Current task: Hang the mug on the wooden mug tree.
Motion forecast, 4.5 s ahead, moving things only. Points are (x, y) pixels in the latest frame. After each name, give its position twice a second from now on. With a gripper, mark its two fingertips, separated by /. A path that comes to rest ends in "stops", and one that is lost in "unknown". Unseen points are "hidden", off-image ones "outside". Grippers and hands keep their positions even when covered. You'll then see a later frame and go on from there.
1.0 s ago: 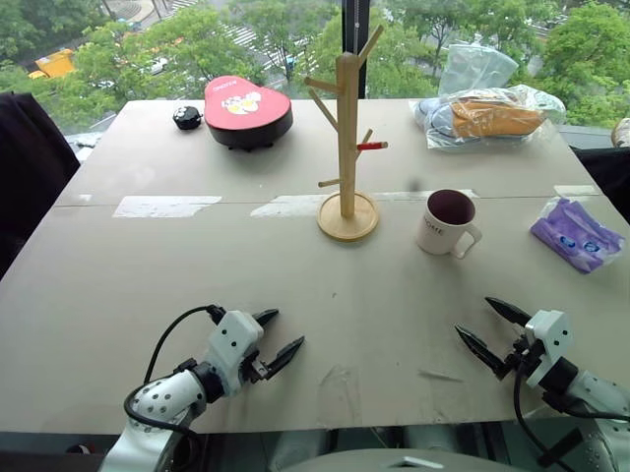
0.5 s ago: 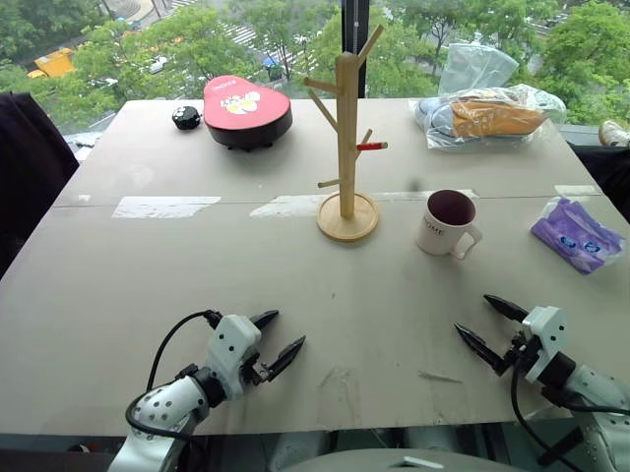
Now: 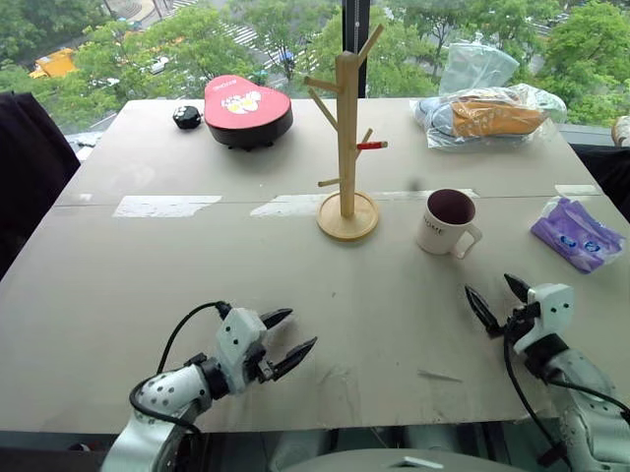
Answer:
pale pink mug: (447, 223) (447, 223) (446, 226) (444, 228) (430, 211) (410, 188) (392, 172) (374, 167) (357, 181) (365, 182)
left gripper: (292, 310)/(317, 336) (341, 259)/(359, 295) (342, 252)/(364, 286) (343, 245)/(368, 277) (328, 222)/(360, 251) (309, 205)/(347, 230) (302, 196)/(341, 217) (300, 199)/(339, 220) (299, 203)/(338, 223) (292, 274)/(324, 296)
right gripper: (504, 273)/(465, 285) (502, 247)/(458, 246) (492, 237)/(462, 238) (482, 228)/(467, 231) (456, 186)/(450, 193) (422, 142)/(421, 150) (403, 125)/(402, 133) (384, 122)/(383, 131) (381, 100)/(375, 155) (476, 193)/(455, 223)

